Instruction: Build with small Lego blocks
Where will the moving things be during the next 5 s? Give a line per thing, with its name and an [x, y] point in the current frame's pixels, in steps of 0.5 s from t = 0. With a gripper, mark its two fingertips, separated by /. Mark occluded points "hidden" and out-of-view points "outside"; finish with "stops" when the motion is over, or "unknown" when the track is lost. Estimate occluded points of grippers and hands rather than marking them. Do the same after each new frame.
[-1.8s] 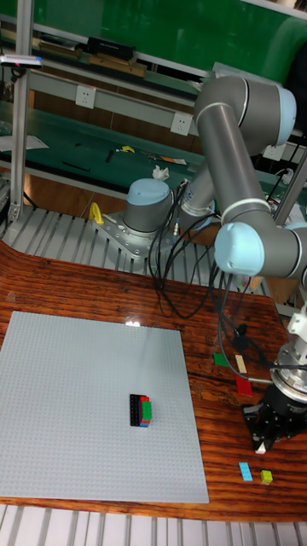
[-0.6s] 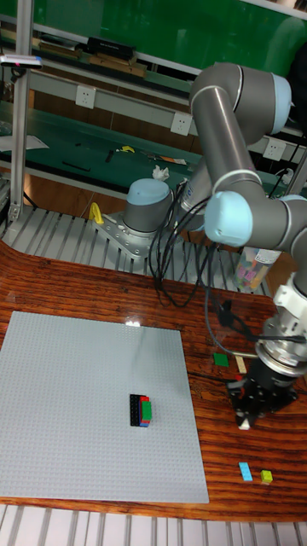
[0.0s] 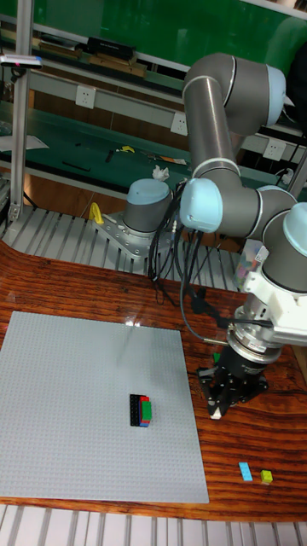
white Lego brick: [216, 412] [194, 406] [177, 402] [170, 402] [160, 405] [151, 407] [150, 407] [150, 407] [151, 408] [150, 407] [148, 405]
black two-finger gripper: [211, 412]/[223, 414] [187, 406]/[199, 407] [171, 402]/[183, 403] [164, 402]/[176, 403] [154, 404]/[166, 406] [145, 407]/[157, 408] [145, 407]/[157, 408] [145, 407]/[157, 408] [145, 408]/[157, 409] [144, 406]/[156, 407] [143, 404]/[155, 406]

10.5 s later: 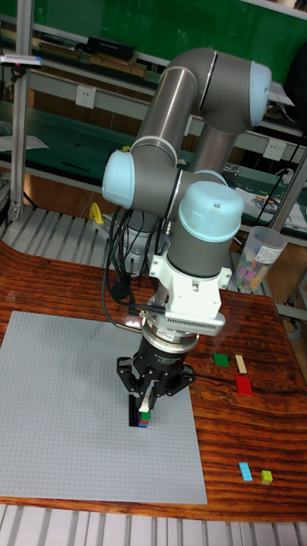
white Lego brick: [144, 405] [146, 406] [147, 408] stops
black two-finger gripper: [139, 404]/[151, 406] [140, 406]/[152, 408] [141, 408]/[153, 409] [142, 409]/[154, 410] stops

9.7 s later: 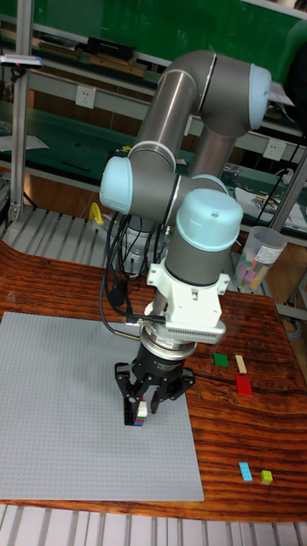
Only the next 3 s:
black two-finger gripper: [134, 409]/[153, 411] [136, 408]/[149, 410] [138, 407]/[145, 408] [134, 407]/[138, 407] [122, 407]/[127, 407] [112, 407]/[116, 408] [105, 407]/[109, 408]

